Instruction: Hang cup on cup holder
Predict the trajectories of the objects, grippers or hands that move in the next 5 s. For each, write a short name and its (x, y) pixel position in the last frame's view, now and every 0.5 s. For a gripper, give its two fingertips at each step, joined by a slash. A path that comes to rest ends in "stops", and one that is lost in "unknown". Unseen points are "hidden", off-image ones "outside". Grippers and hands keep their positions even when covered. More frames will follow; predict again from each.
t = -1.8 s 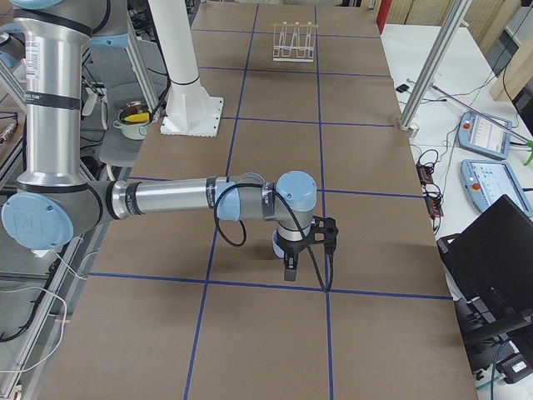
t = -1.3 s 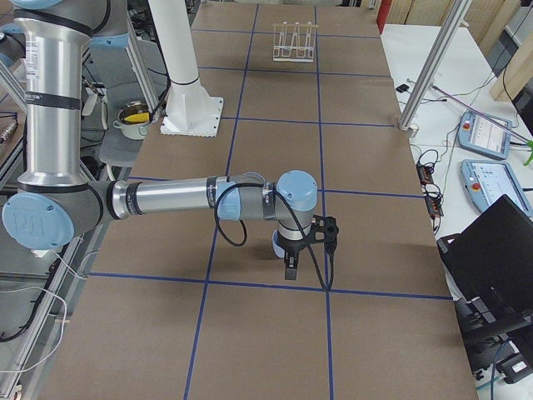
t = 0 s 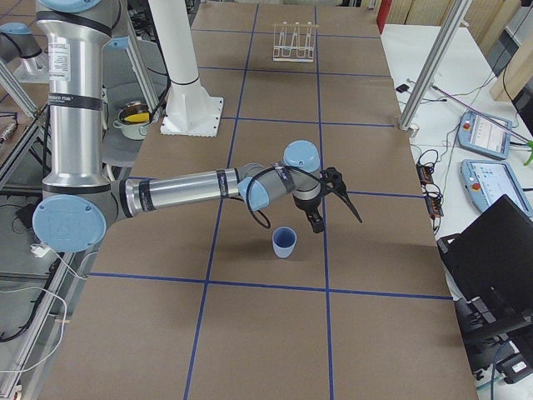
light blue cup: (284, 242) (284, 242) (284, 242) (283, 242) (287, 232) (293, 216) (298, 192) (302, 157) (305, 121) (293, 98) (282, 75)
robot's left gripper: outside outside outside outside outside outside outside outside outside outside (295, 4)/outside
robot's right gripper: (305, 207)/(317, 230) (295, 219)/(305, 241) (290, 234)/(301, 257) (291, 240)/(299, 257) (292, 244)/(293, 247) (299, 230)/(300, 231) (307, 200)/(307, 202) (311, 160)/(311, 161) (309, 130)/(309, 132) (301, 107)/(301, 108) (283, 84)/(283, 85)

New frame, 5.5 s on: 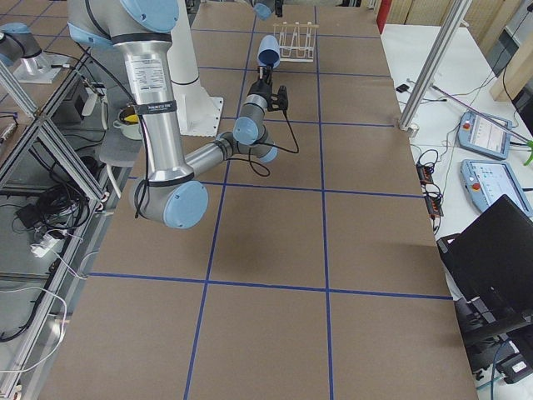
light blue cup: (269, 51) (266, 42) (262, 32) (262, 29) (262, 27) (262, 27) (262, 27) (264, 28) (271, 28) (286, 24) (301, 20)
robot's left gripper: (280, 18)/outside (273, 25)/(275, 5) (270, 27)/(272, 8) (269, 28)/(271, 9) (266, 30)/(269, 11) (265, 30)/(267, 13) (265, 29)/(267, 15) (266, 28)/(267, 15) (271, 29)/(272, 16) (289, 24)/(289, 13) (303, 15)/(302, 8)
robot's right gripper: (270, 64)/(270, 65) (263, 52)/(264, 53) (263, 47)/(263, 48) (264, 41)/(264, 42) (264, 40)/(265, 41) (265, 39)/(265, 40) (266, 38)/(267, 42) (269, 46)/(274, 66) (286, 66)/(290, 88) (314, 99)/(315, 123) (326, 142)/(328, 167)

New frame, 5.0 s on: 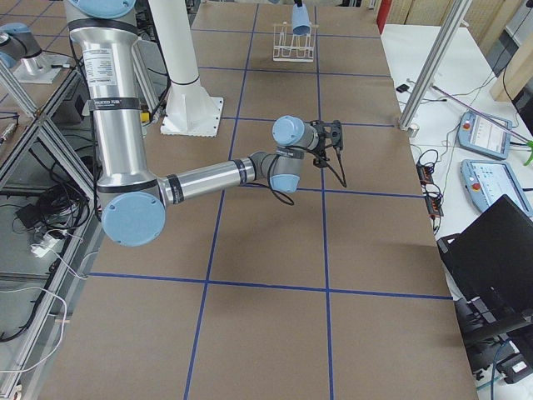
light blue cup: (301, 20) (309, 16) (316, 13) (322, 11) (321, 17) (314, 24) (311, 24) (308, 29) (305, 34) (305, 38) (306, 41)
robot's left gripper: (302, 15)/(301, 8) (311, 9)/(310, 6) (317, 6)/(315, 6) (323, 3)/(321, 5) (325, 4)/(323, 8) (317, 13)/(315, 18) (313, 14)/(311, 19) (310, 17)/(308, 23) (308, 24)/(306, 30) (307, 29)/(305, 35) (309, 30)/(307, 37)
robot's right gripper: (326, 139)/(328, 163) (324, 189)/(329, 213) (313, 222)/(319, 247) (302, 241)/(310, 268) (296, 252)/(305, 281) (294, 254)/(303, 282) stops

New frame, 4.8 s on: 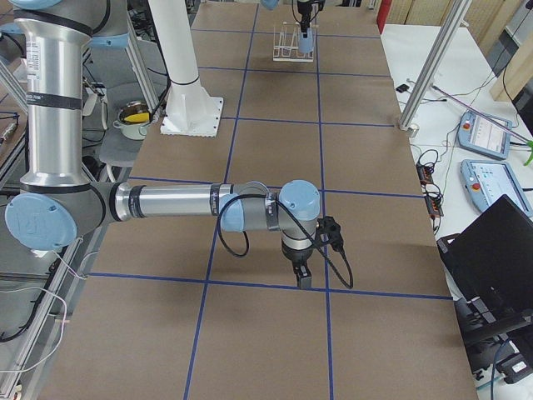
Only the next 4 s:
robot's left gripper: (309, 30)/(306, 37) (311, 27)/(307, 37) (317, 2)/(312, 12) outside outside stops

